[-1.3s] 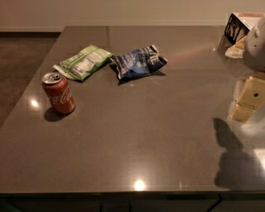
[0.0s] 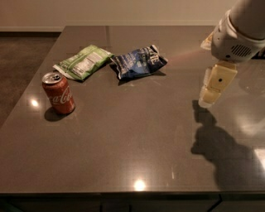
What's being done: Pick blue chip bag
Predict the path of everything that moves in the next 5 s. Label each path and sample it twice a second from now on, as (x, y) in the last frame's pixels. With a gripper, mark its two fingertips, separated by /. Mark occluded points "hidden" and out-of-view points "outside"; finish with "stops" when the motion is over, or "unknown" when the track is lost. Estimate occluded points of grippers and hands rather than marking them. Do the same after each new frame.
blue chip bag: (139, 63) (139, 63) (139, 63) (139, 63) (139, 63) (139, 63) (139, 63) (139, 63) (135, 63) (134, 64) (132, 57)
robot gripper: (204, 106)/(205, 84) (194, 98)/(195, 79) (182, 92)/(184, 74) (170, 86)/(173, 69) (157, 81)/(162, 64) (148, 78)/(154, 61) (142, 76)/(148, 59) (141, 74)/(147, 58) (142, 70)/(145, 64) (143, 65)/(144, 61) (142, 55)/(143, 53)

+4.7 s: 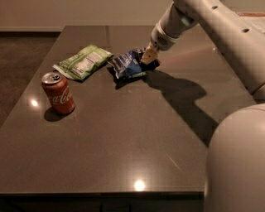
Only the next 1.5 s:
blue chip bag: (134, 64) (131, 54) (129, 43) (128, 36)
robot gripper: (143, 63)/(144, 60) (142, 51)/(143, 49) (140, 40)/(142, 37) (140, 32)/(141, 30)

